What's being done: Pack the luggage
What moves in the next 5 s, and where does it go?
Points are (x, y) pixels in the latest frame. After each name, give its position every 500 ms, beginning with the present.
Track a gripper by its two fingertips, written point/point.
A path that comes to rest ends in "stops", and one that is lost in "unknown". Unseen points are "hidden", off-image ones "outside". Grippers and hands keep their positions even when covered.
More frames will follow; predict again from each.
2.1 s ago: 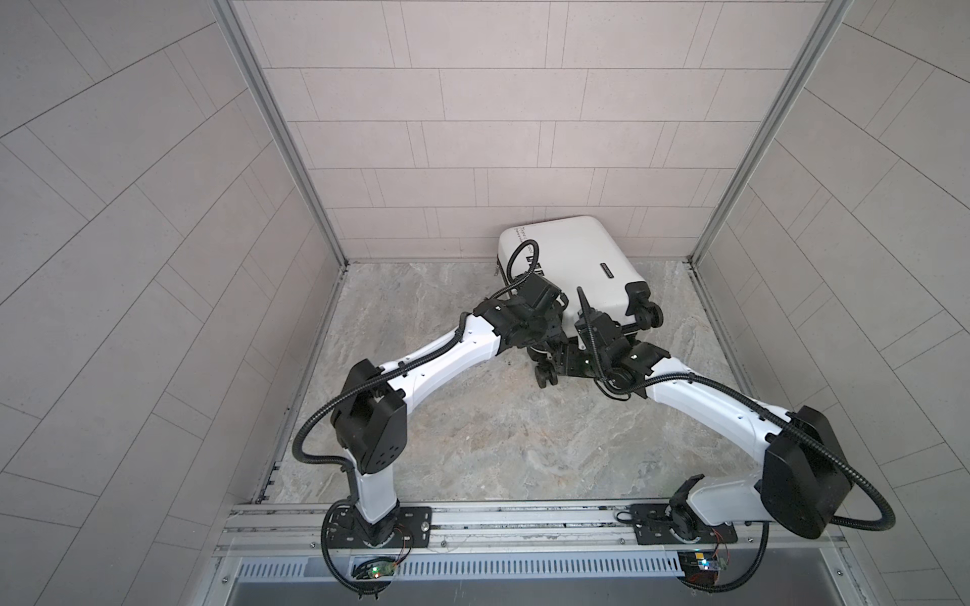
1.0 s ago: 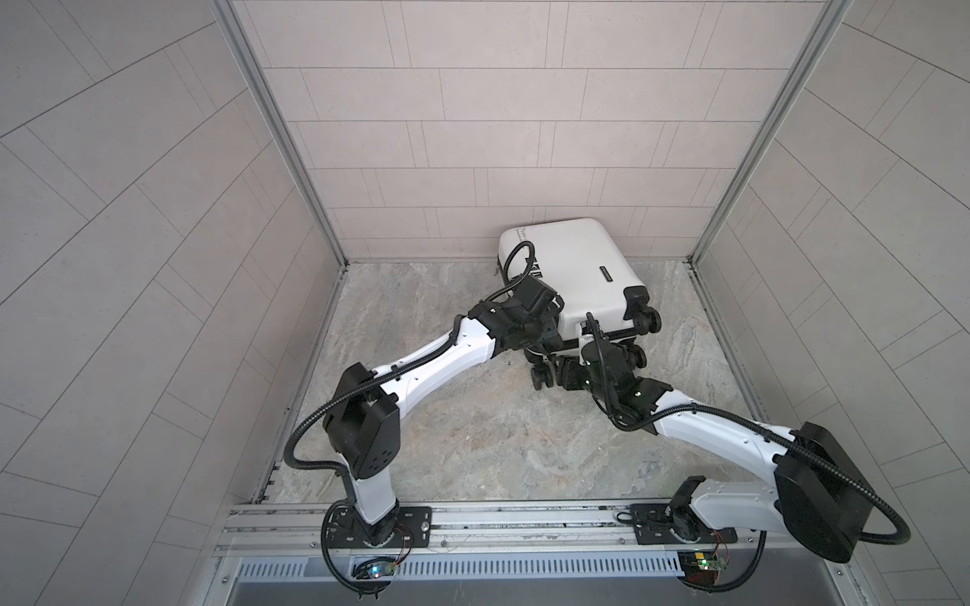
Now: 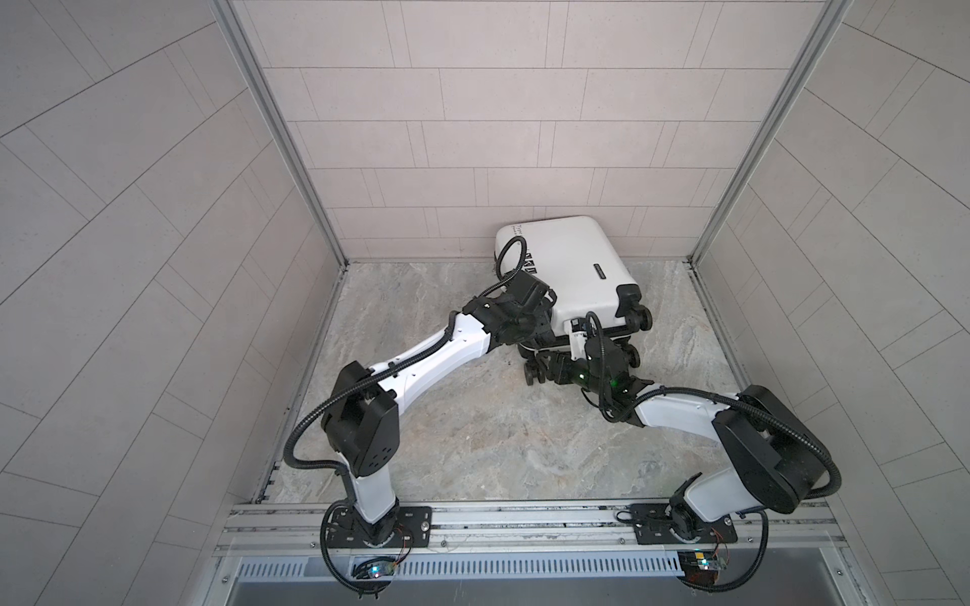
right gripper: (537, 355)/(535, 362) (544, 359)/(541, 365) (547, 363)/(544, 369) (539, 359)/(536, 365) (536, 359)/(532, 365) (534, 359)/(531, 365) (533, 359)/(530, 365) (546, 357)/(543, 363) (574, 352)/(571, 355) (588, 350)/(585, 353) (593, 350)/(590, 353)

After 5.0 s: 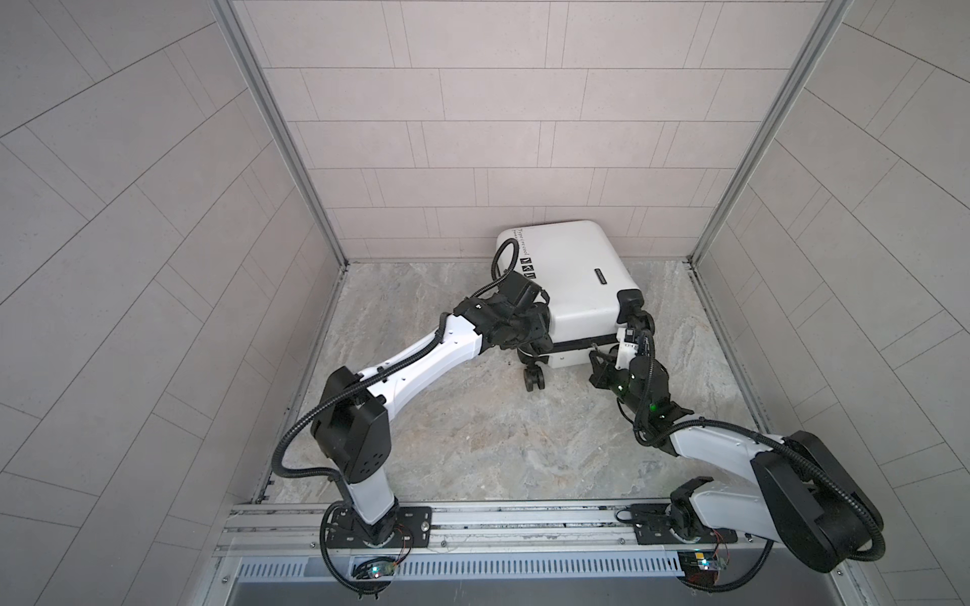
white wheeled suitcase: (568, 295) (568, 297) (568, 297) (568, 299) (563, 301) (549, 305) (523, 306) (506, 305) (494, 303) stops
left gripper: (546, 344)/(526, 351) (546, 345)/(526, 353) (546, 345)/(526, 353) (546, 346)/(526, 354) (540, 348)/(522, 358) (524, 351)/(508, 362) (491, 350)/(479, 362) (476, 347)/(465, 361) (463, 346)/(452, 359) (444, 317)/(438, 333) (411, 289)/(399, 303)
right gripper: (593, 350)/(590, 353) (599, 350)/(596, 353) (607, 350)/(604, 353) (614, 350)/(611, 353) (613, 352)/(610, 356) (612, 355)/(609, 359) (600, 342)/(599, 348) (584, 330)/(584, 336) (576, 316)/(576, 321) (587, 312)/(587, 317) (580, 305)/(580, 309)

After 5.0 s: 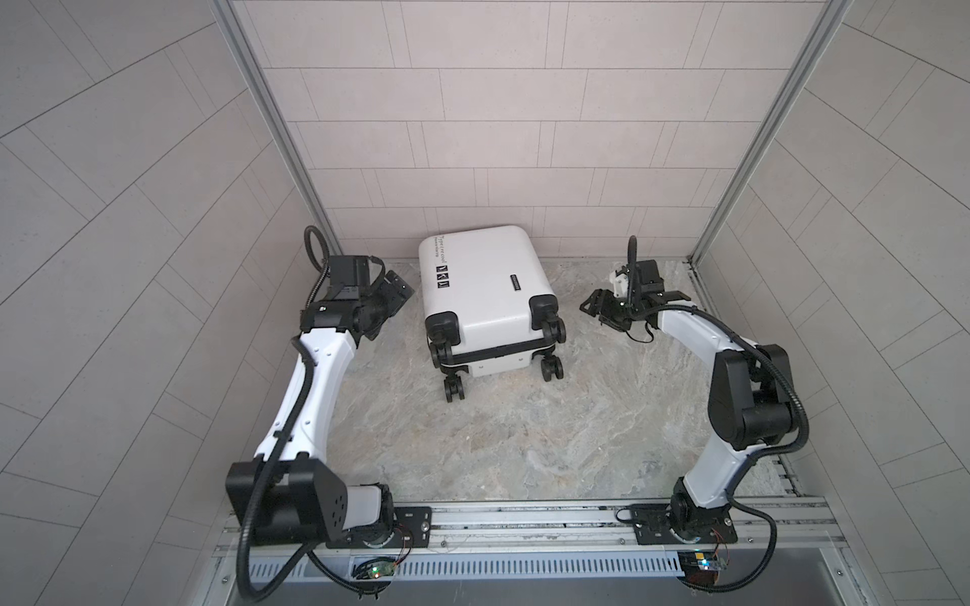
white wheeled suitcase: (488, 303) (488, 303) (480, 309) (480, 320) (494, 326) (512, 327) stops
left gripper: (411, 289)/(399, 303) (429, 267)/(420, 279) (442, 268)/(435, 280) (454, 268)/(447, 283) (475, 267)/(469, 282) (493, 267)/(487, 282) (501, 260)/(496, 276) (507, 264)/(501, 284) (520, 277)/(512, 300) (537, 345)/(531, 368) (552, 400)/(540, 424)
right gripper: (580, 305)/(580, 309) (558, 300)/(559, 306) (549, 314)/(549, 320) (544, 338)/(544, 346) (552, 357)/(552, 365) (576, 356)/(577, 363) (585, 353)/(587, 358) (585, 353)/(587, 357) (587, 356)/(588, 361) (595, 364)/(597, 368) (596, 367)/(597, 371)

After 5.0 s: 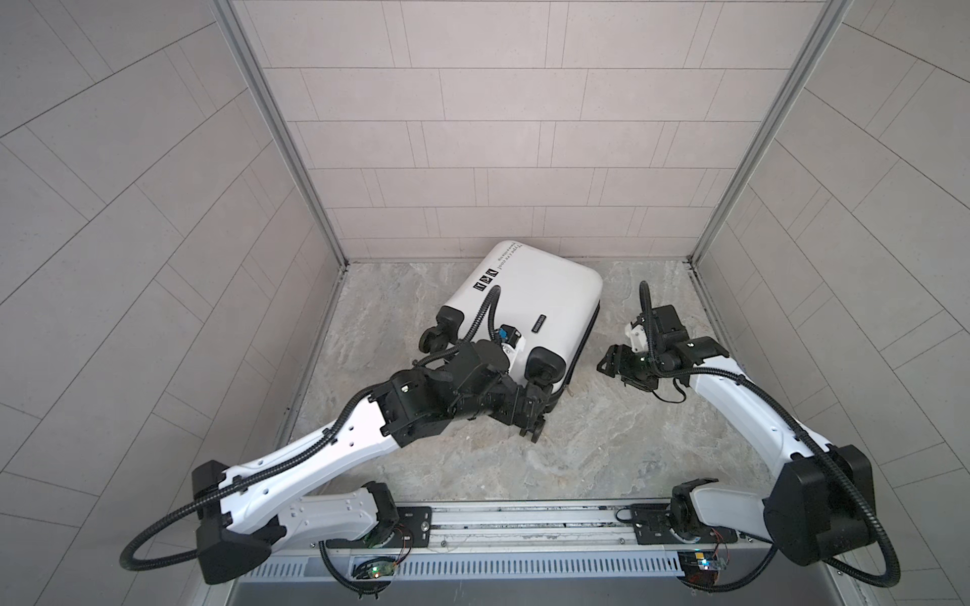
white wheeled suitcase: (515, 327) (515, 327) (515, 327) (515, 327) (506, 324) (490, 318) (486, 319) (484, 318) (480, 318) stops
left gripper: (552, 400)/(540, 424) (556, 403)/(540, 427) (564, 398)/(543, 418) (557, 395)/(536, 408) (549, 391)/(528, 403) (534, 382)/(513, 394) (532, 383)/(510, 395) (530, 382)/(509, 394) stops
right gripper: (596, 367)/(597, 371) (596, 367)/(597, 371) (596, 367)/(597, 371) (587, 372)/(589, 377) (569, 383)/(570, 388) (548, 385)/(550, 390) (534, 372)/(536, 378) (530, 371)/(531, 377) stops

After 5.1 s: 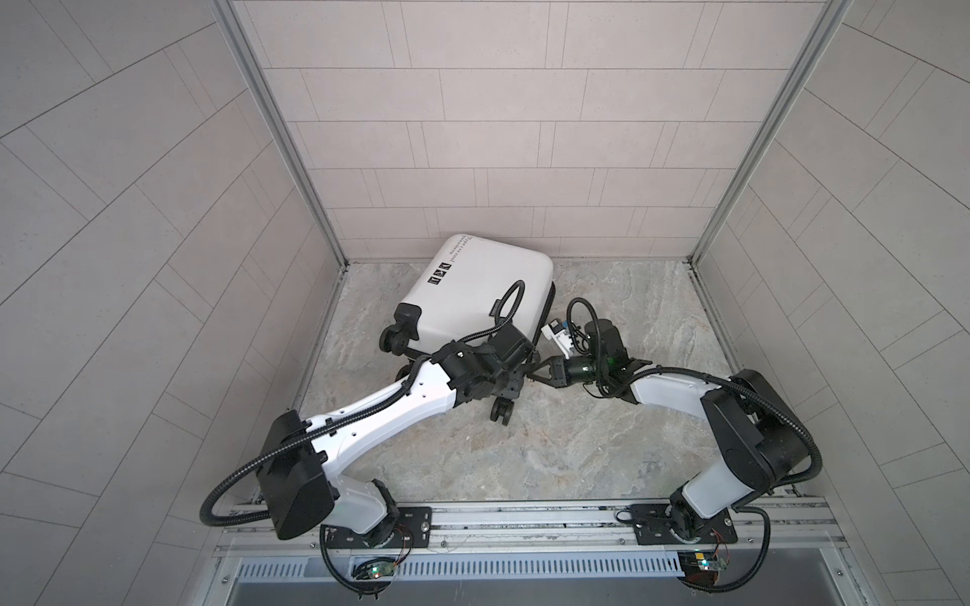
left gripper: (523, 380)/(502, 392) (527, 379)/(505, 391) (529, 379)/(508, 391) (530, 380)/(509, 392) (529, 382)/(508, 394) (519, 388)/(499, 400) (509, 395)/(490, 407) stops
right gripper: (523, 371)/(524, 376) (532, 362)/(534, 366) (542, 351)/(543, 355) (552, 338)/(553, 342) (556, 330)/(558, 334) (542, 342)/(544, 347) (528, 355)/(530, 359) (520, 361)/(522, 366) (521, 359)/(523, 364) (530, 347)/(531, 351) (540, 326)/(542, 330)

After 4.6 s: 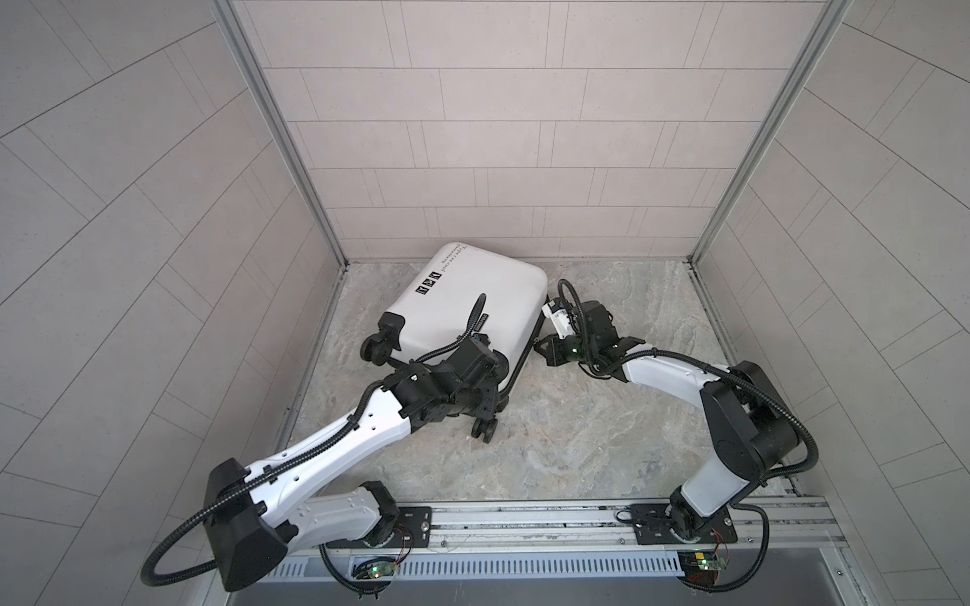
left gripper: (505, 398)/(487, 411) (505, 398)/(487, 411) (506, 397)/(488, 409) (506, 391)/(488, 405) (485, 384)/(469, 398) (463, 377)/(449, 392) (444, 368)/(431, 383) (436, 352)/(421, 365) (429, 336)/(412, 346) (427, 318)/(409, 327) (426, 305)/(406, 312)
right gripper: (532, 344)/(533, 348) (543, 321)/(544, 326) (547, 306)/(549, 311) (538, 289)/(540, 294) (545, 276)/(550, 283) (551, 263)/(560, 272) (551, 253)/(565, 265) (525, 251)/(549, 270) (507, 254)/(538, 277) (516, 272)/(547, 290) (523, 286)/(555, 300)

